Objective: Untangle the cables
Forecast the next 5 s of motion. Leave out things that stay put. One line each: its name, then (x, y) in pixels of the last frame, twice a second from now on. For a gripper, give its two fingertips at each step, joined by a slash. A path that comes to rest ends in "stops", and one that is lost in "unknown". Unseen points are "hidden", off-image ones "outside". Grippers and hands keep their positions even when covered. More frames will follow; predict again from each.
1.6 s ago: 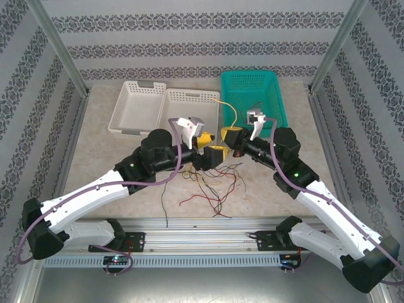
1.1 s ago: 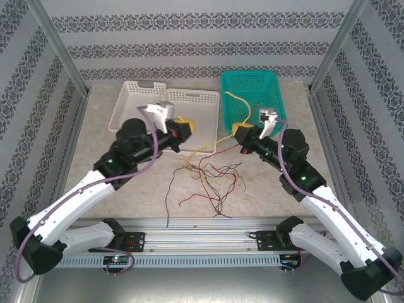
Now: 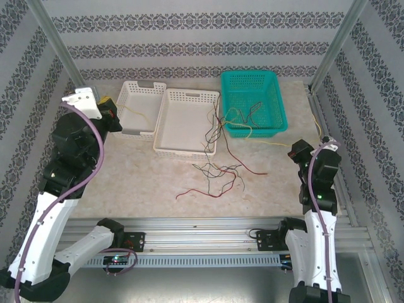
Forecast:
yellow cable: (271, 134) (275, 130) (265, 127) (239, 125) (223, 108) (216, 96) (205, 88) (193, 78) (165, 75) (151, 96) (149, 106)
yellow cable: (129, 110) (127, 109) (131, 108) (140, 111) (138, 111) (139, 99) (140, 110) (139, 117) stops
robot's left gripper: (108, 98)/(108, 98) (115, 90)/(115, 90) (119, 85)/(119, 85) (127, 68)/(127, 68) (133, 82)/(134, 82) (132, 63)/(132, 63) (138, 90)/(138, 90) (131, 90)/(145, 82) (107, 82)/(124, 69) (93, 122)/(111, 107) (97, 133)/(115, 118)
robot's right gripper: (298, 141)/(298, 141) (296, 135)/(296, 135) (285, 120)/(285, 120) (253, 120)/(253, 120) (231, 100)/(231, 100) (221, 92)/(221, 92) (212, 87)/(212, 87) (197, 75)/(197, 75) (169, 67)/(169, 67) (159, 92)/(159, 92) (150, 115)/(150, 115)

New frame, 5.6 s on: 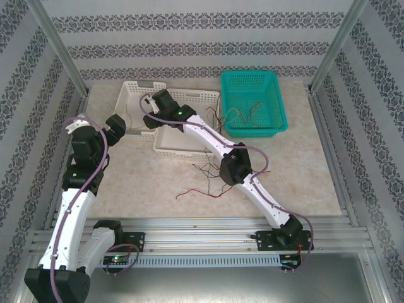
yellow cable: (215, 162) (215, 162) (215, 162) (215, 162) (214, 161) (214, 161) (208, 151) (205, 148) (205, 151) stops
black cable: (213, 129) (213, 129) (213, 129) (213, 129) (212, 128) (211, 128) (205, 125) (201, 135) (200, 152) (200, 154) (200, 156)
robot's left gripper: (98, 133)/(116, 118) (99, 133)/(117, 118) (122, 135)/(142, 125) (130, 144)/(152, 136) (132, 146)/(154, 139) (133, 147)/(154, 140) (135, 147)/(157, 141) (162, 145)/(178, 142) (189, 150)/(199, 151) (195, 161)/(204, 163) (202, 158)/(207, 160)
robot's right gripper: (149, 119)/(159, 114) (150, 93)/(164, 86) (205, 127)/(220, 121) (214, 138)/(226, 137) (210, 127)/(217, 127) (211, 127)/(214, 127) (208, 119)/(208, 119) (204, 136)/(204, 136) (205, 152)/(205, 152) (208, 150)/(208, 150) (205, 153)/(205, 153)

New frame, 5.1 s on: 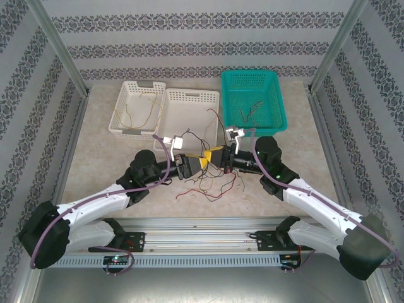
yellow cable: (205, 152) (205, 152) (202, 154) (192, 154) (192, 153) (191, 153) (190, 154) (194, 157) (215, 163) (252, 169) (267, 159)
black cable: (200, 156) (200, 156) (201, 160) (186, 169) (184, 170) (182, 172) (179, 176) (176, 175) (157, 158) (141, 163) (171, 136)
black cable: (214, 181) (214, 182) (213, 182) (209, 185) (207, 184) (205, 185) (203, 186) (204, 185) (213, 173) (259, 177) (269, 165)
red cable: (213, 187) (213, 187) (213, 187) (212, 189) (210, 190) (207, 191) (203, 194) (203, 194) (202, 177) (220, 203) (220, 203)
robot's left gripper: (203, 158)/(207, 160) (205, 159)/(205, 159) (195, 163)/(195, 163) (178, 163)/(178, 163) (179, 159)/(179, 159) (178, 162)/(178, 162) (179, 164)/(179, 164) (178, 164)/(178, 164) (140, 152)/(140, 152) (136, 126)/(136, 126) (182, 96)/(182, 96)
robot's right gripper: (204, 153)/(204, 153) (205, 154)/(205, 154) (219, 148)/(219, 148) (233, 150)/(238, 150) (208, 166)/(214, 164) (199, 158)/(205, 161) (183, 153)/(187, 159) (179, 159)/(179, 159) (229, 145)/(229, 145) (271, 152)/(271, 152) (271, 142)/(272, 143)

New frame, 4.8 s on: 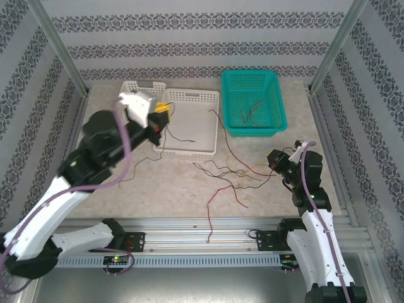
yellow cable: (260, 169) (276, 145) (275, 136) (267, 139) (258, 142) (247, 144) (243, 145) (241, 146) (211, 129) (183, 113) (152, 94)
black cable: (160, 143) (187, 126) (189, 89) (186, 109) (183, 129) stops
black cable: (261, 177) (281, 147) (291, 135) (282, 139) (273, 142) (260, 143) (254, 144) (252, 145) (233, 152) (223, 161) (223, 163)
robot's left gripper: (169, 106)/(169, 106) (188, 83)/(188, 83) (185, 38)/(185, 39) (187, 58)/(187, 58) (183, 98)/(200, 99) (205, 104)/(216, 112) (235, 146)/(239, 159) (238, 153)/(238, 154) (199, 117)/(200, 117) (163, 85)/(163, 85) (123, 71)/(123, 71)
robot's right gripper: (269, 152)/(270, 152) (277, 126)/(278, 126) (283, 115)/(284, 115) (277, 117)/(278, 117) (263, 121)/(263, 121) (250, 121)/(250, 121) (242, 121)/(242, 121) (239, 123)/(239, 123) (244, 131)/(246, 132) (247, 136)/(248, 137) (245, 142)/(248, 143)

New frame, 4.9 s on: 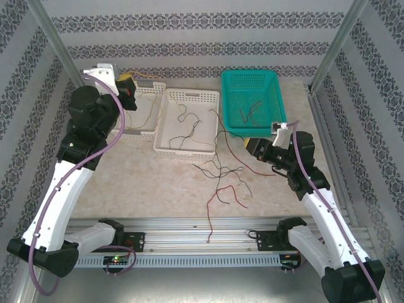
yellow cable: (159, 101) (124, 68) (121, 66) (132, 77) (135, 80) (137, 82) (139, 90) (142, 101) (143, 106) stops
robot's left gripper: (129, 76)/(129, 76) (86, 31)/(86, 31) (97, 30)/(98, 30) (109, 32)/(109, 32) (91, 0)/(91, 0) (109, 6)/(110, 6) (120, 37)/(120, 37) (133, 90)/(133, 90) (115, 104)/(115, 104) (108, 100)/(108, 100) (122, 101)/(123, 101)
robot's right gripper: (245, 142)/(248, 143) (236, 144)/(240, 146) (222, 146)/(228, 146) (217, 150)/(223, 150) (217, 152)/(223, 151) (213, 154)/(219, 153) (210, 157)/(216, 156) (209, 156)/(215, 155) (208, 157)/(213, 156) (203, 161)/(209, 159) (198, 163)/(204, 162)

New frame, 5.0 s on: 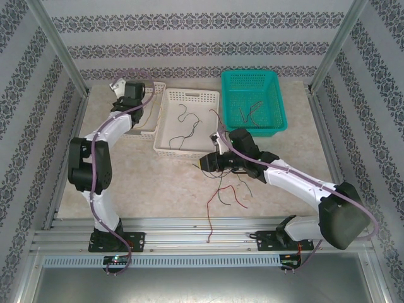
black cable: (222, 163) (222, 163) (222, 163) (222, 163) (223, 157) (206, 133) (194, 123) stops
robot's left gripper: (122, 100)/(122, 100) (124, 115)/(135, 110) (112, 103)/(131, 91) (117, 114)/(139, 102) (124, 129)/(147, 121) (117, 139)/(141, 132) (115, 139)/(139, 131) (116, 139)/(140, 132) (121, 140)/(144, 133) (127, 142)/(151, 136) (129, 142)/(152, 137)
robot's right gripper: (198, 163)/(204, 162) (197, 163)/(203, 161) (201, 161)/(208, 160) (220, 163)/(230, 164) (223, 166)/(223, 166) (205, 123)/(206, 123) (183, 116)/(183, 116) (190, 118)/(200, 118) (222, 140)/(235, 139) (235, 169)/(248, 171) (233, 167)/(236, 167)

